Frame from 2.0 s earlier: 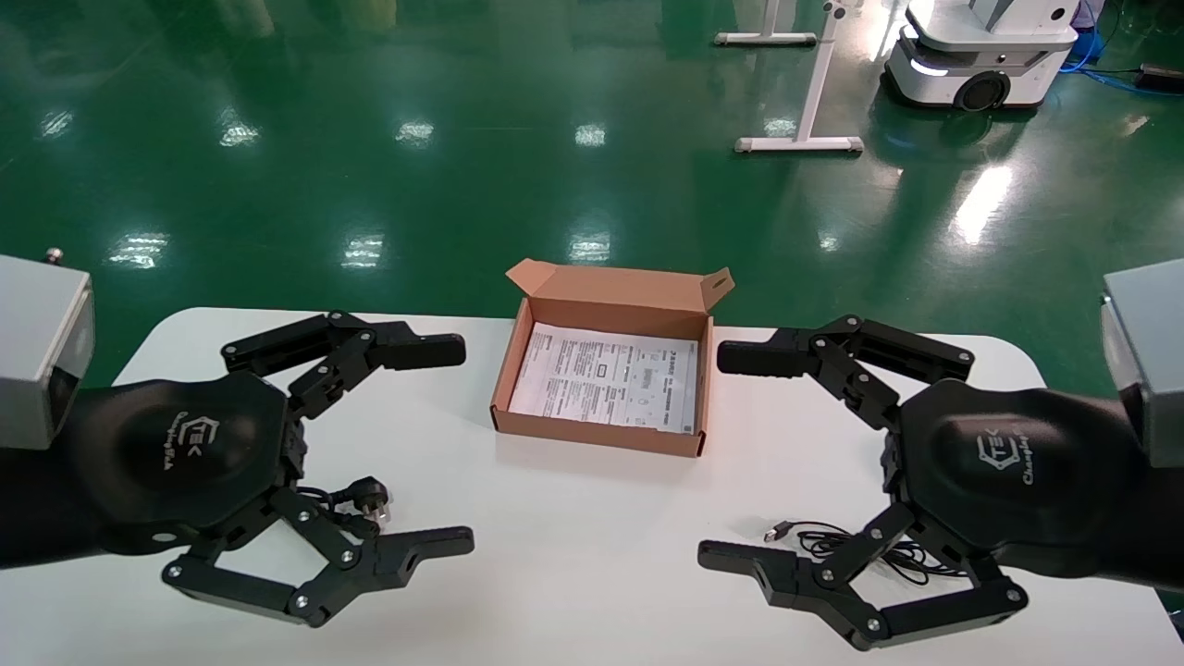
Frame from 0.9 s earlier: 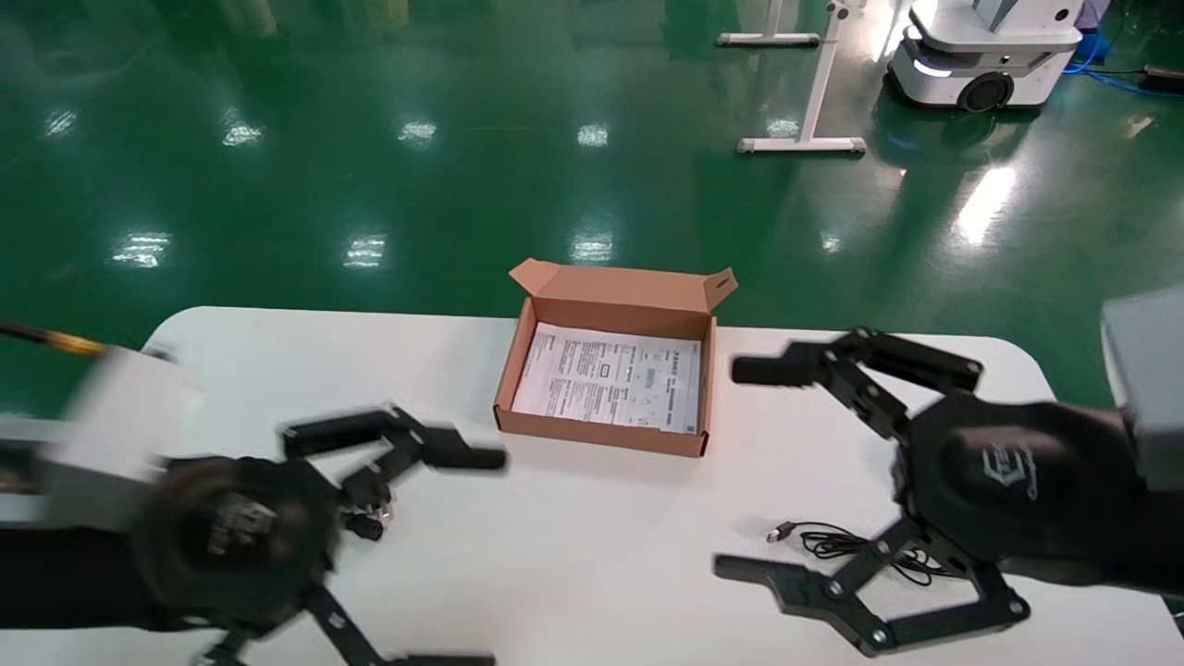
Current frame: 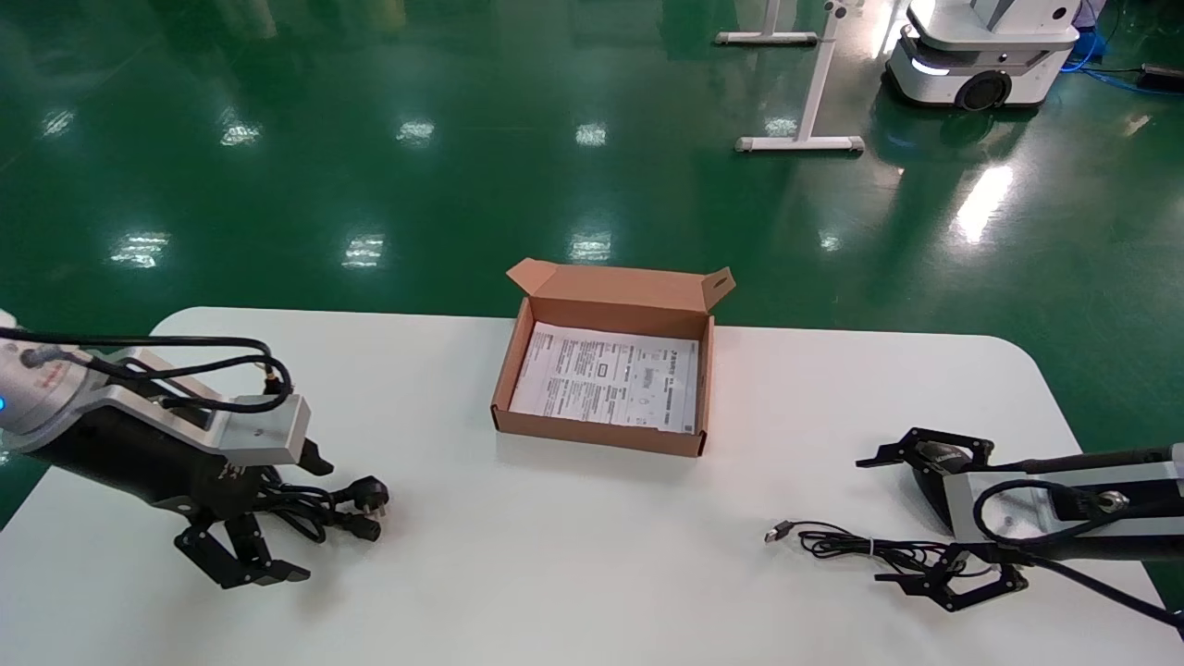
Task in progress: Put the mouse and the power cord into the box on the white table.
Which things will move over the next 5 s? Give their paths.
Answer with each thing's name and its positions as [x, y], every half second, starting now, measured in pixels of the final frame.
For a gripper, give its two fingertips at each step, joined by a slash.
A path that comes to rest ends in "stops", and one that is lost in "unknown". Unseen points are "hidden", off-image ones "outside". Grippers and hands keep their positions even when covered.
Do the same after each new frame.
black wired mouse: [906, 512] [906, 512] [906, 512] [906, 512] [906, 512] [868, 479] [772, 399] [677, 319] [633, 313] [623, 356] [621, 376]
black bundled power cord: [307, 507] [307, 507] [307, 507] [307, 507] [306, 507] [323, 448] [373, 302] [422, 156] [434, 110] [421, 131] [441, 168]
robot's left gripper: [304, 569]/[330, 485] [277, 559]/[303, 480] [290, 551]/[311, 475] [297, 547]/[314, 478] [305, 537]/[316, 492] [315, 518]/[320, 500] [363, 366]/[364, 356] [419, 145]/[418, 134] [439, 127]/[438, 116] [426, 133]/[425, 123] [423, 142]/[422, 132]
robot's right gripper: [891, 568]/[875, 478] [904, 576]/[883, 490] [896, 586]/[875, 500] [891, 587]/[871, 509] [880, 571]/[867, 522] [871, 528]/[867, 512] [838, 288]/[838, 281] [674, 159]/[674, 152] [626, 262]/[627, 256] [607, 337]/[607, 331] [604, 352]/[604, 347]

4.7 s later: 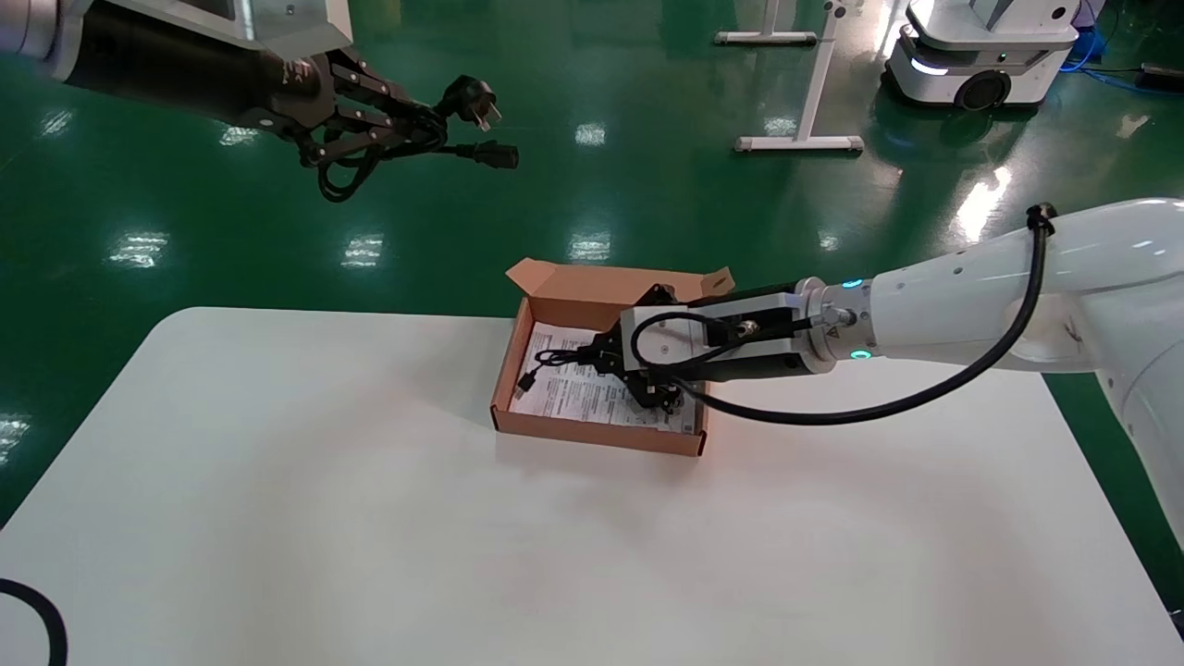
black bundled power cord: [416, 139] [457, 188] [498, 237] [533, 280] [564, 317] [595, 355] [607, 379] stops
robot's left gripper: [421, 134]/[421, 125] [429, 156]/[428, 146] [482, 221]/[482, 212] [567, 286]/[567, 278] [613, 329]/[613, 321] [617, 356]/[618, 347] [640, 381]/[638, 356] [628, 395]/[615, 334] [565, 416]/[545, 319] [467, 492]/[461, 353] [434, 536]/[436, 378]
robot's right gripper: [603, 351]/[602, 346] [606, 349]/[606, 343] [647, 320]/[647, 302] [806, 307]/[810, 256] [846, 344]/[850, 269] [837, 348]/[844, 266] [809, 333]/[827, 250] [782, 332]/[808, 243] [760, 366]/[787, 265] [741, 480]/[755, 344] [738, 553]/[743, 392]

